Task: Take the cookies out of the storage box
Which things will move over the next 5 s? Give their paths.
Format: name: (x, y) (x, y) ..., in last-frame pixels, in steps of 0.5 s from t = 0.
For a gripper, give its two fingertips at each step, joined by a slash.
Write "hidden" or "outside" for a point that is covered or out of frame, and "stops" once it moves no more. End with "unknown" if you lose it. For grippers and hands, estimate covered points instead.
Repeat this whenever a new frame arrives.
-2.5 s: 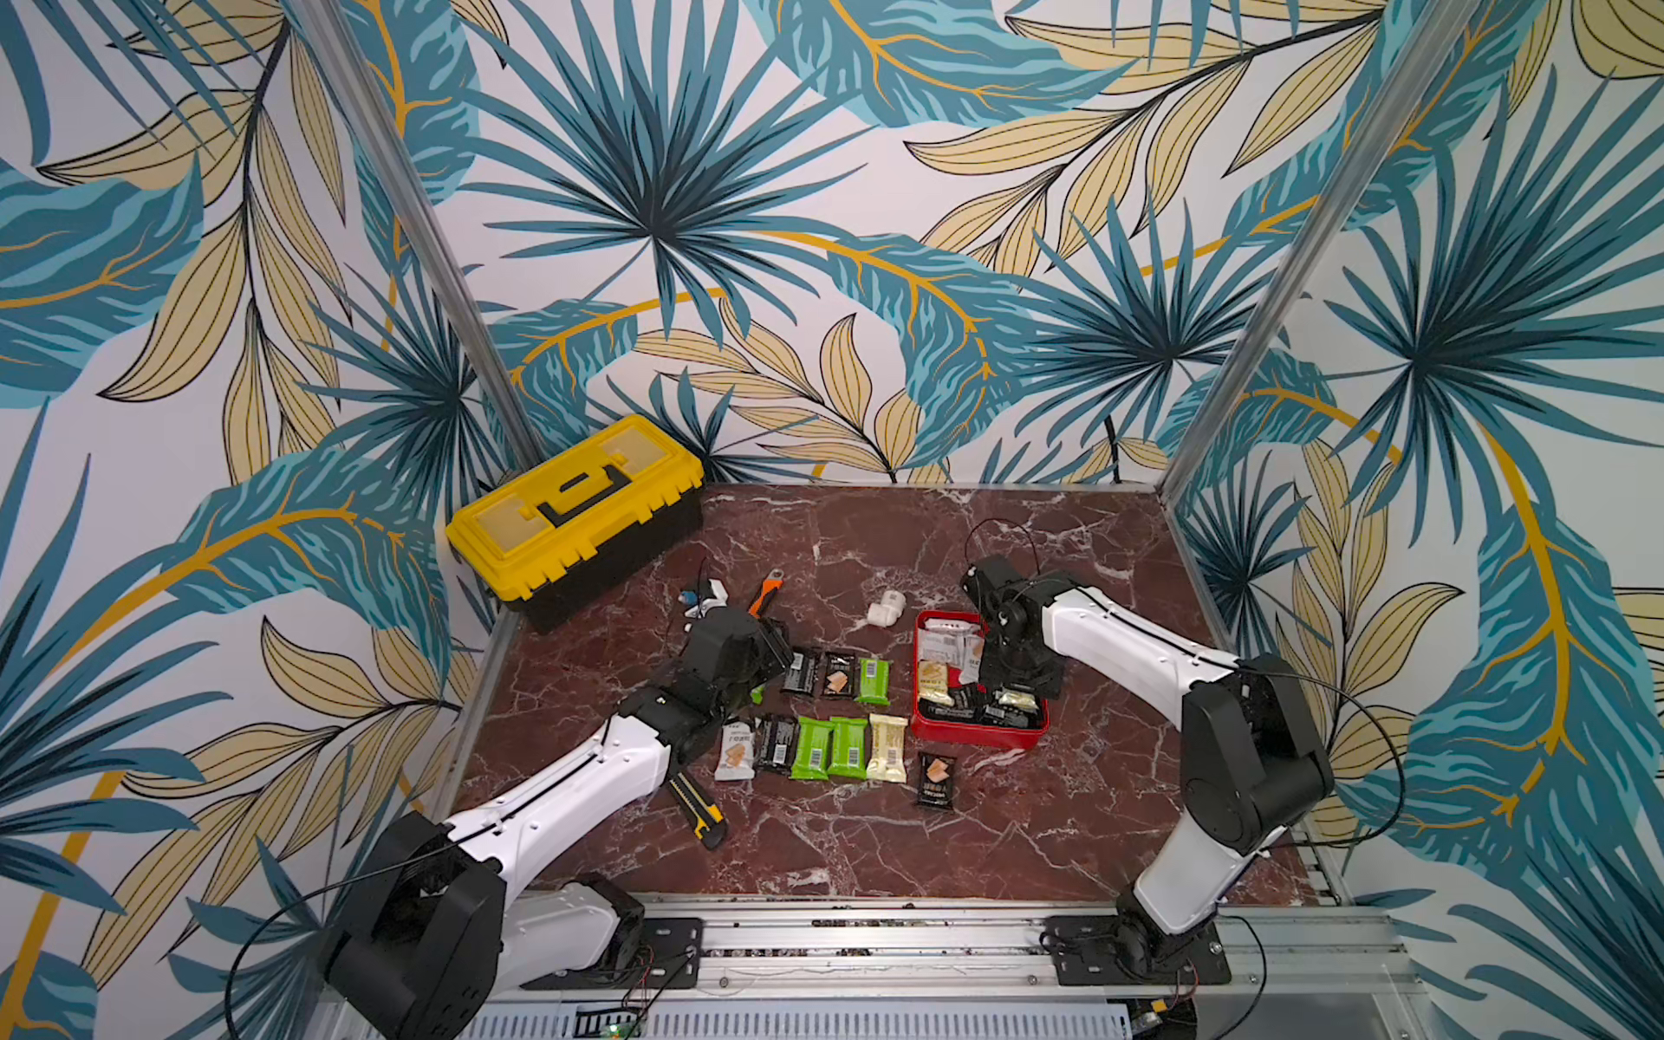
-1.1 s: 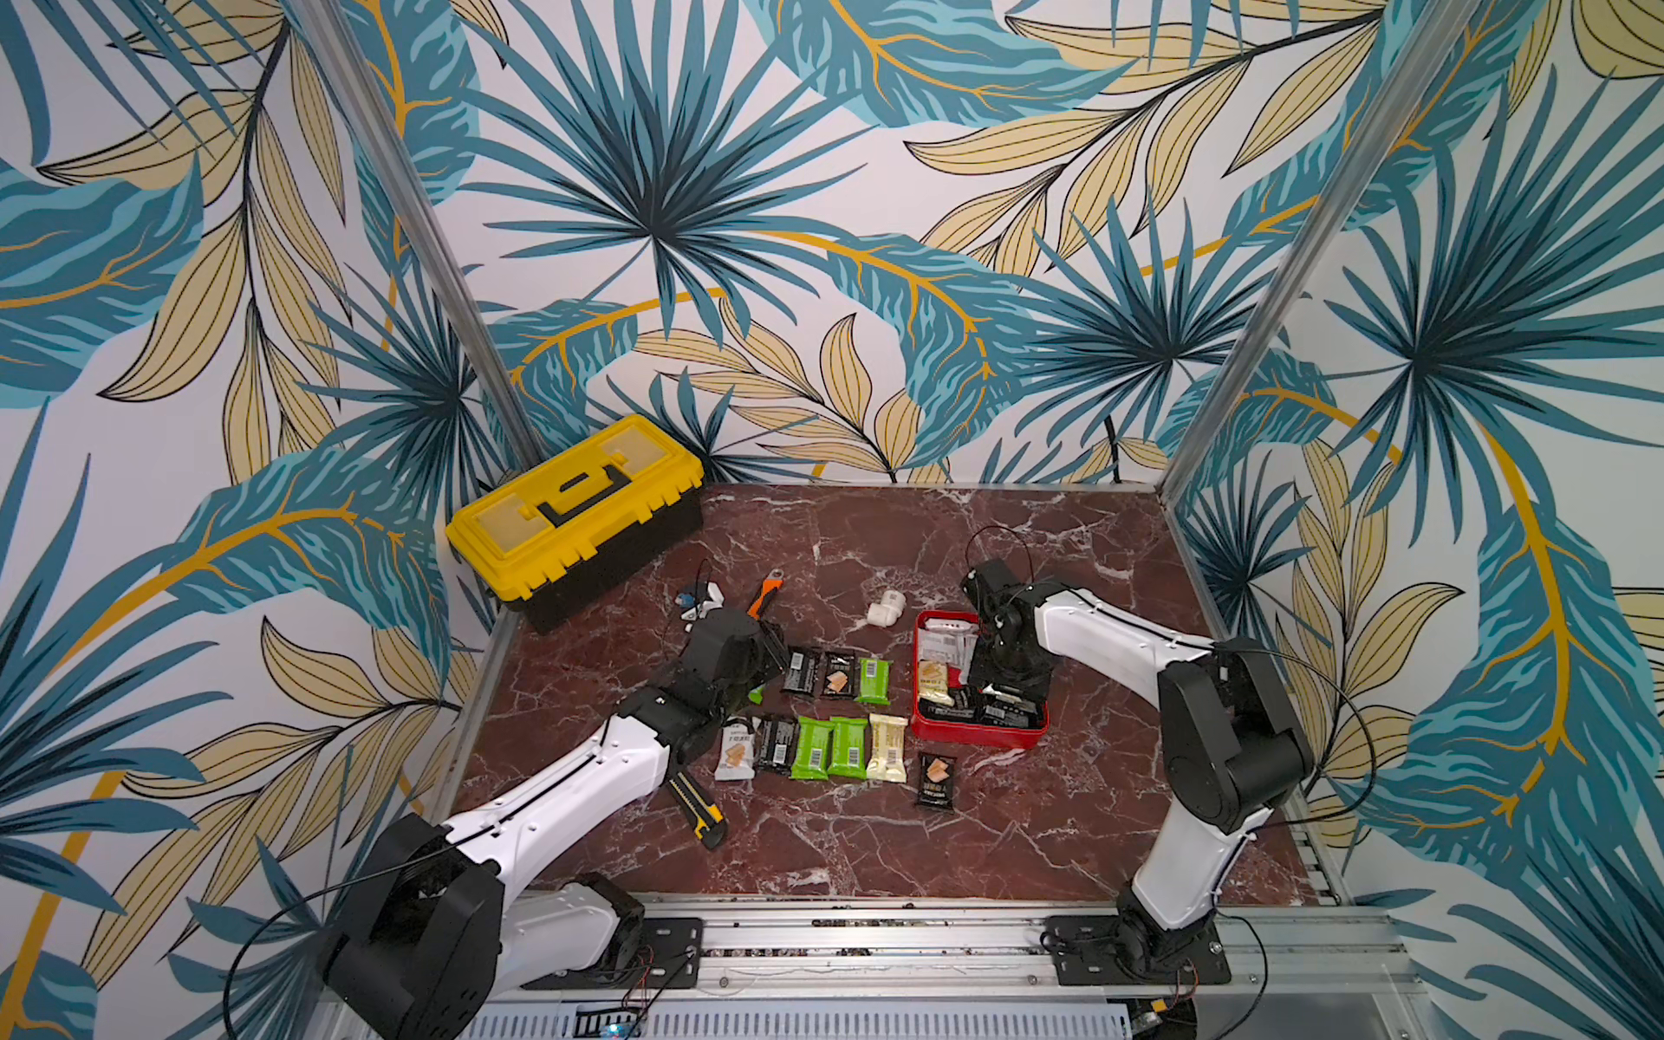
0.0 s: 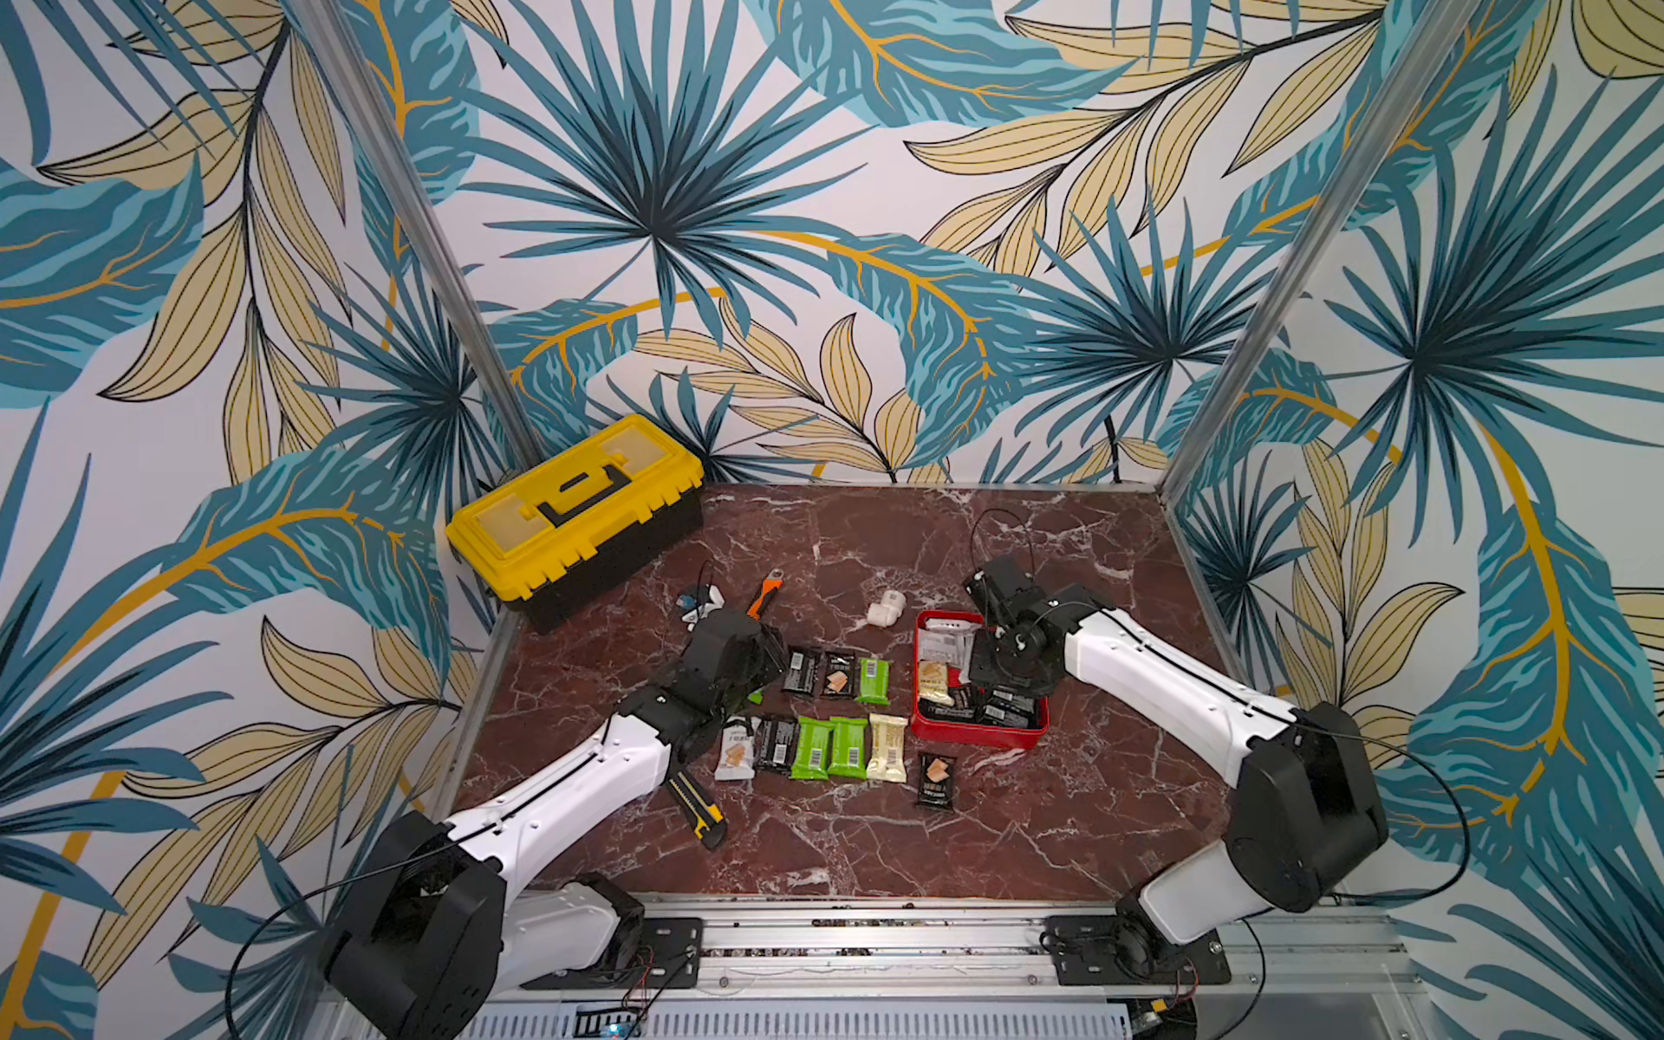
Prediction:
cream cookie packet: (1006, 681) hidden hidden (970, 793) stops
robot's left gripper: (746, 653)/(777, 635) (750, 654)/(781, 636) (755, 655)/(785, 638) (820, 646)/(852, 637) (892, 660)/(924, 661) (905, 671)/(922, 673) (916, 657)/(922, 658) (920, 643)/(923, 643) (920, 624)/(937, 628) (867, 592)/(891, 589) (828, 586)/(852, 580)
robot's right gripper: (982, 676)/(1009, 681) (973, 772)/(1003, 774) (965, 806)/(993, 809) (953, 792)/(993, 798) (977, 689)/(1014, 702) (990, 681)/(1027, 696) (997, 678)/(1033, 694) (1002, 672)/(1038, 689) (991, 669)/(1028, 673) (992, 693)/(1028, 679) (987, 700)/(1020, 683)

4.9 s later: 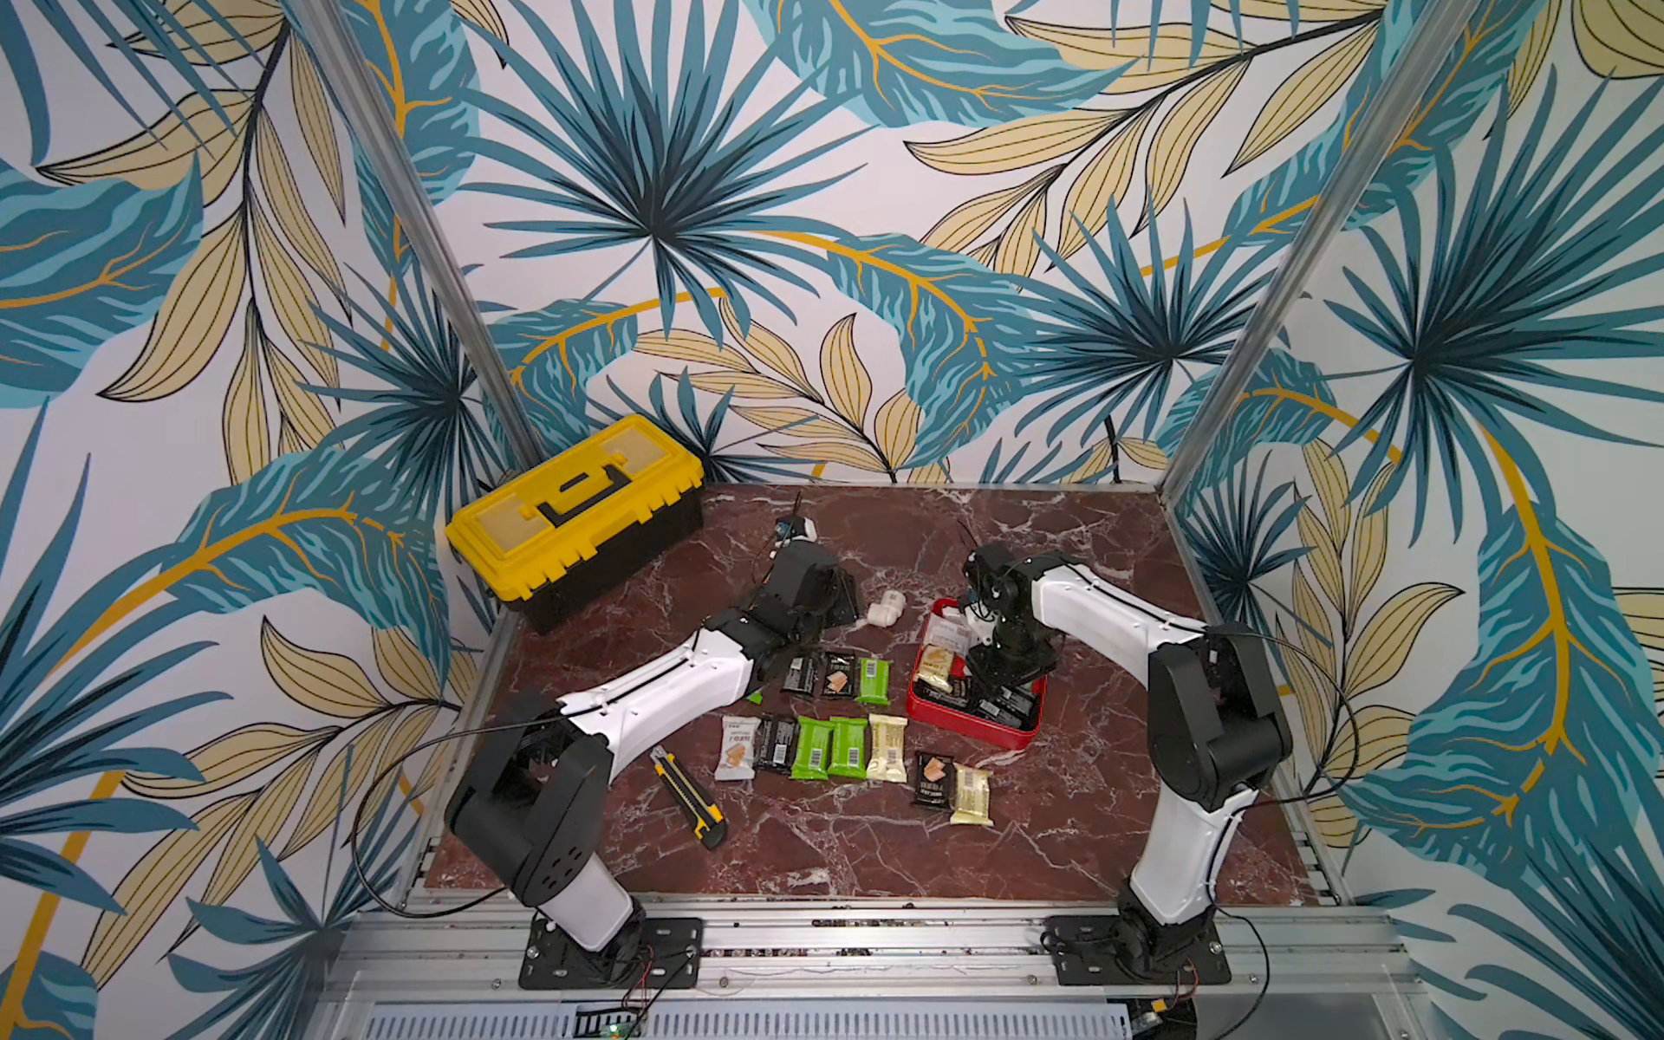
black cookie packet: (1009, 697) (1009, 696) (1009, 694) (1007, 694) (1003, 694) (1000, 687) (1002, 709) (1009, 767) (1010, 787) stops
robot's left gripper: (829, 589)/(853, 582) (826, 587)/(851, 581) (826, 587)/(850, 580) (825, 589)/(849, 582) (820, 590)/(845, 584) (820, 591)/(845, 584) (822, 594)/(846, 585) (820, 604)/(845, 595) (811, 598)/(842, 588) (764, 593)/(801, 581) (784, 604)/(819, 593)
robot's right gripper: (986, 698)/(1019, 681) (987, 699)/(1018, 684) (983, 693)/(1016, 677) (986, 691)/(1018, 676) (985, 690)/(1010, 679) (985, 668)/(1009, 662) (970, 727)/(994, 724) (999, 785)/(1025, 789) (986, 775)/(1025, 782) (966, 677)/(1006, 684) (965, 651)/(1002, 660)

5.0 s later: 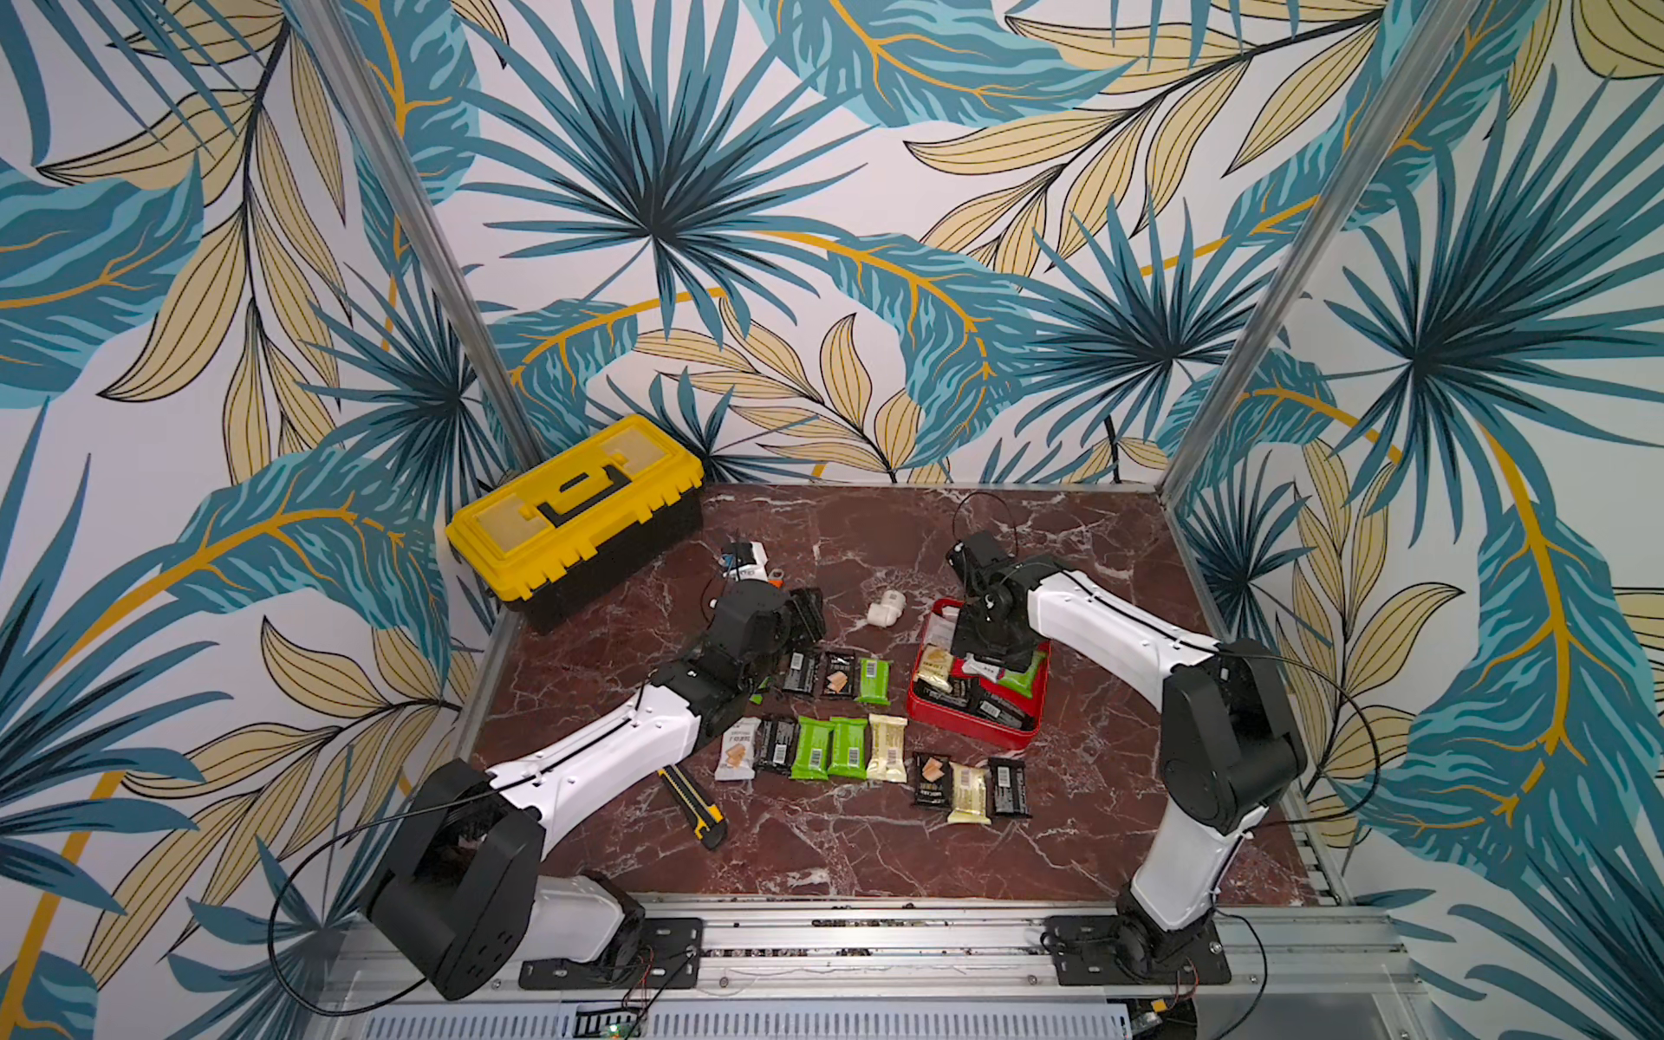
white cookie packet: (988, 653) (988, 653) (988, 653) (988, 653) (989, 653) (991, 653) (992, 653) (981, 645) (947, 629) (861, 605) (841, 612)
robot's left gripper: (784, 604)/(819, 593) (789, 603)/(823, 592) (792, 607)/(826, 596) (794, 609)/(827, 598) (797, 609)/(830, 597) (797, 609)/(830, 597) (794, 607)/(828, 596) (784, 604)/(818, 592) (747, 616)/(779, 597) (711, 646)/(743, 625) (702, 648)/(736, 628)
robot's right gripper: (965, 651)/(1002, 660) (971, 636)/(1008, 649) (969, 640)/(1002, 654) (971, 643)/(1002, 656) (971, 645)/(1004, 659) (976, 650)/(1004, 662) (978, 652)/(1002, 662) (992, 648)/(1017, 658) (914, 615)/(940, 621) (841, 598)/(865, 602) (827, 610)/(850, 614)

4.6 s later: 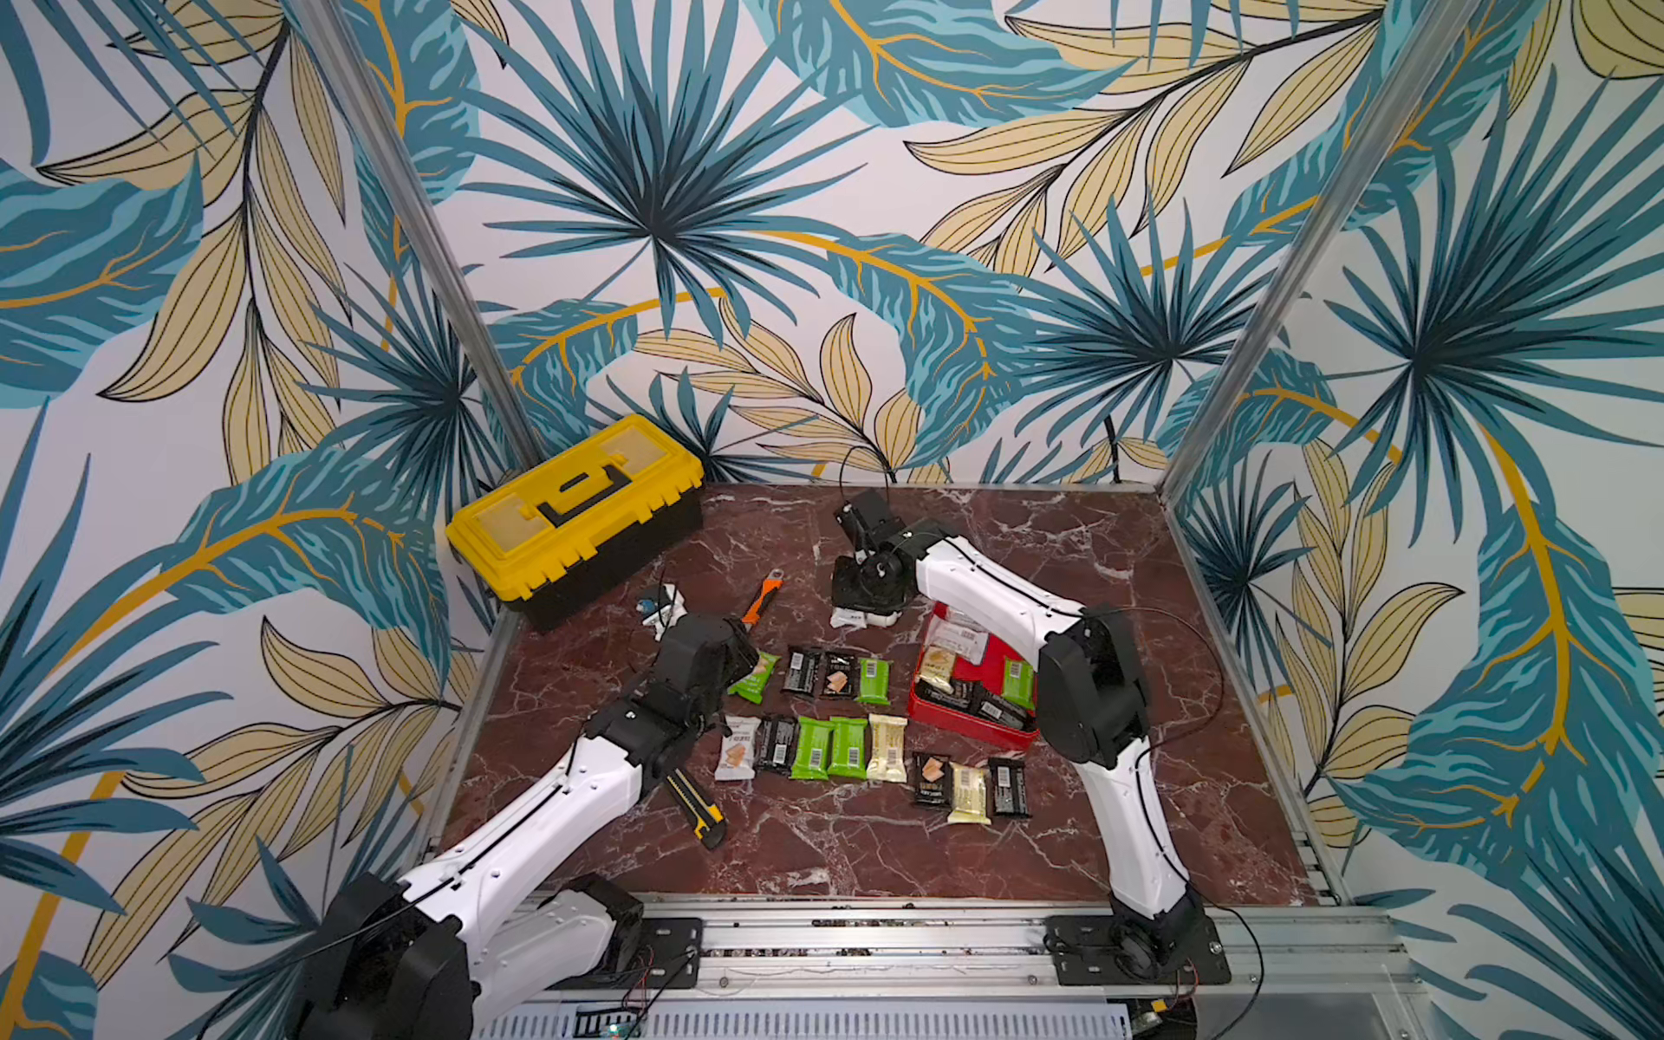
robot's left gripper: (707, 646)/(739, 625) (703, 648)/(738, 629) (729, 641)/(767, 626) (852, 634)/(896, 645) (938, 655)/(980, 678) (931, 656)/(973, 679) (929, 657)/(969, 679) (938, 671)/(972, 689) (957, 665)/(996, 688) (945, 656)/(985, 676) (943, 671)/(978, 689)
robot's right gripper: (834, 598)/(859, 602) (824, 611)/(850, 616) (831, 592)/(864, 599) (962, 606)/(997, 618) (1054, 639)/(1090, 659) (1066, 661)/(1103, 681) stops

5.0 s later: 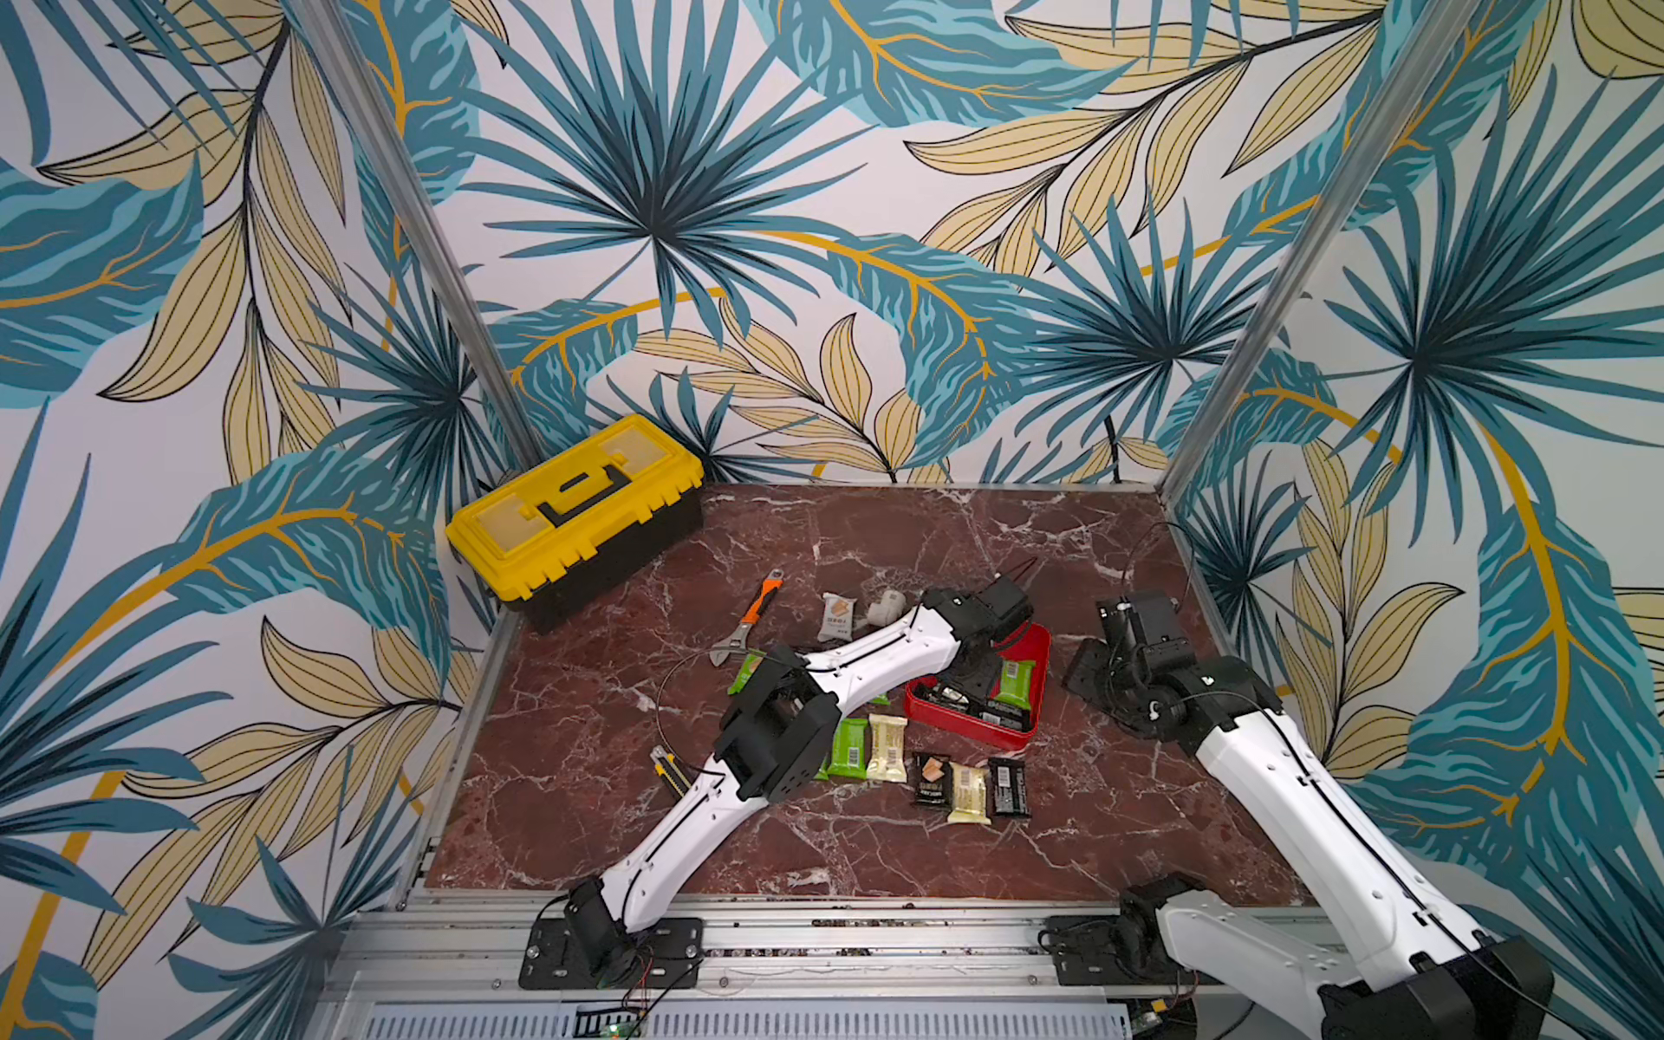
cream cookie packet: hidden hidden hidden (884, 638) (805, 620) stops
robot's left gripper: (943, 671)/(978, 689) (949, 671)/(976, 683) (954, 665)/(978, 676) (895, 613)/(921, 619) (789, 600)/(814, 601) (792, 607)/(816, 609) (788, 608)/(822, 611) (781, 551)/(821, 543) (763, 600)/(799, 582) (747, 609)/(781, 586) (741, 608)/(773, 584)
robot's right gripper: (1071, 669)/(1107, 690) (1071, 669)/(1107, 690) (1071, 669)/(1107, 690) (1066, 665)/(1102, 685) (1061, 667)/(1098, 686) (1059, 661)/(1095, 679) (1057, 658)/(1094, 676) (1015, 652)/(1050, 667) (962, 646)/(993, 638) stops

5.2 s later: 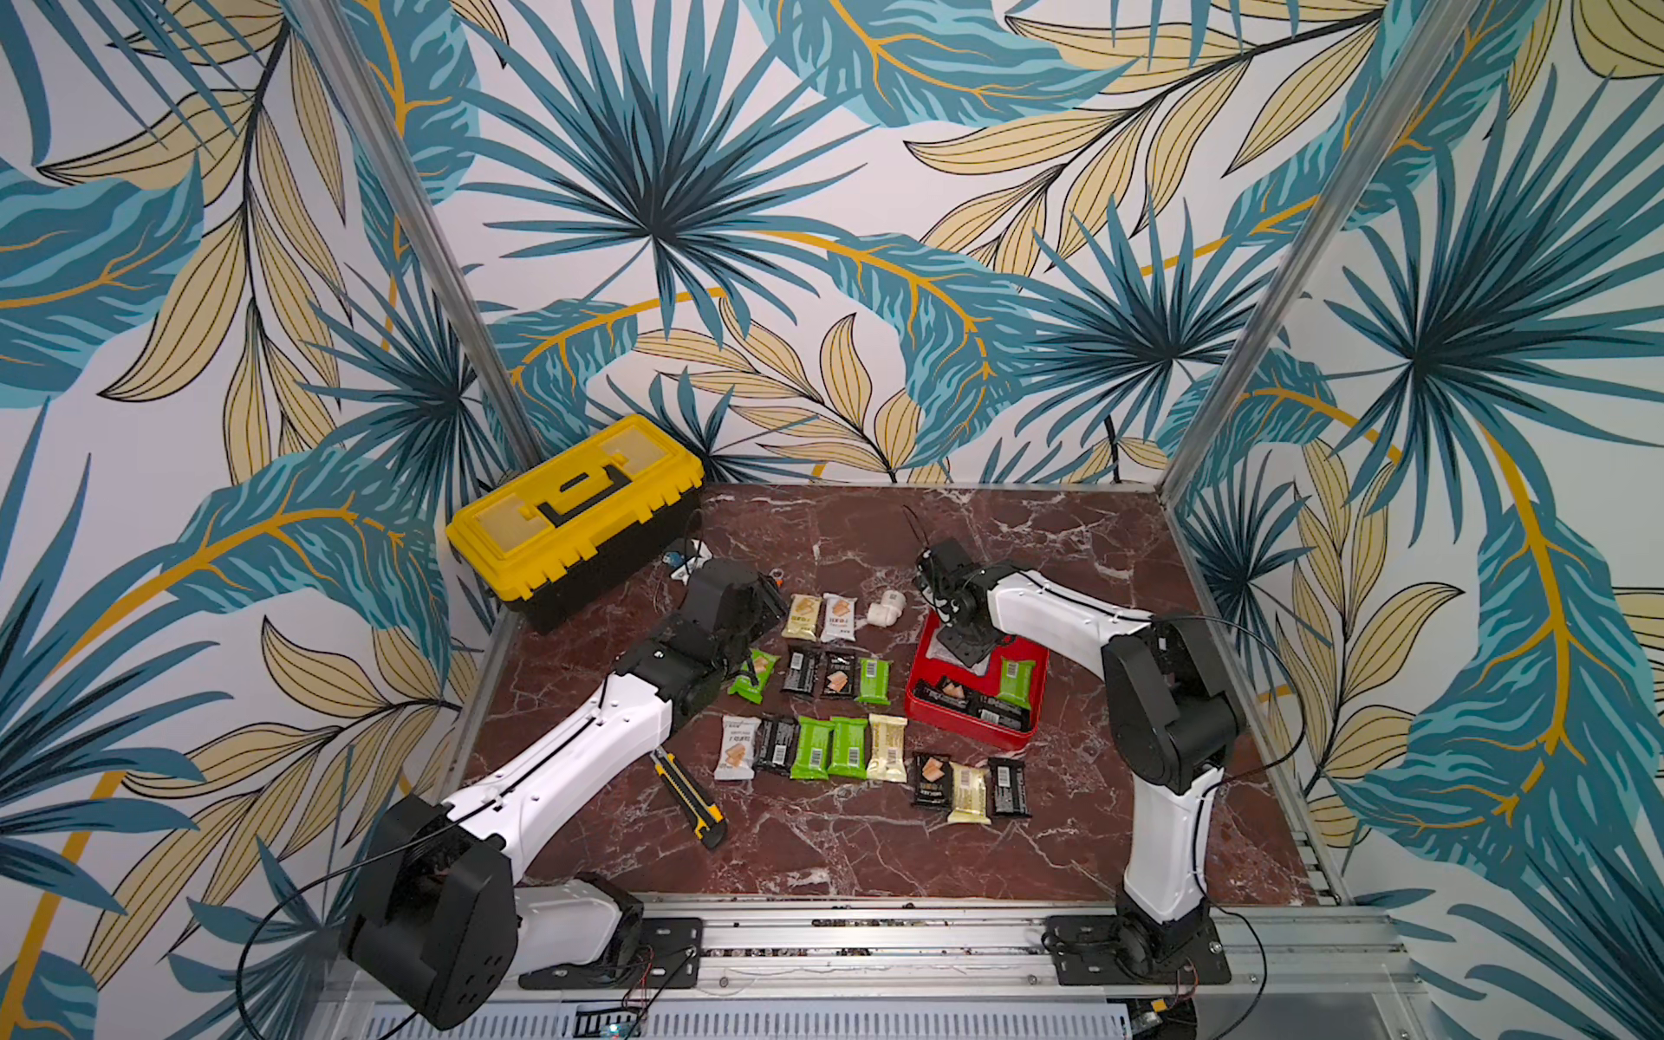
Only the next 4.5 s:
white cookie packet: (959, 650) (961, 649) (950, 651) (887, 670) (821, 685) (748, 694) (705, 705) (705, 707) (707, 707) hidden
robot's left gripper: (739, 607)/(771, 582) (736, 604)/(768, 580) (733, 605)/(765, 579) (693, 646)/(722, 613) (557, 732)/(581, 684) (499, 788)/(524, 736) (506, 774)/(533, 724) (554, 719)/(586, 678) (661, 658)/(697, 632) (763, 636)/(800, 620)
robot's right gripper: (974, 645)/(985, 632) (979, 640)/(980, 639) (986, 632)/(987, 631) (931, 639)/(932, 639) (807, 678)/(807, 677) (733, 704)/(734, 703) (723, 709)/(727, 701) (736, 695)/(747, 681) (899, 645)/(924, 641) (957, 652)/(989, 635)

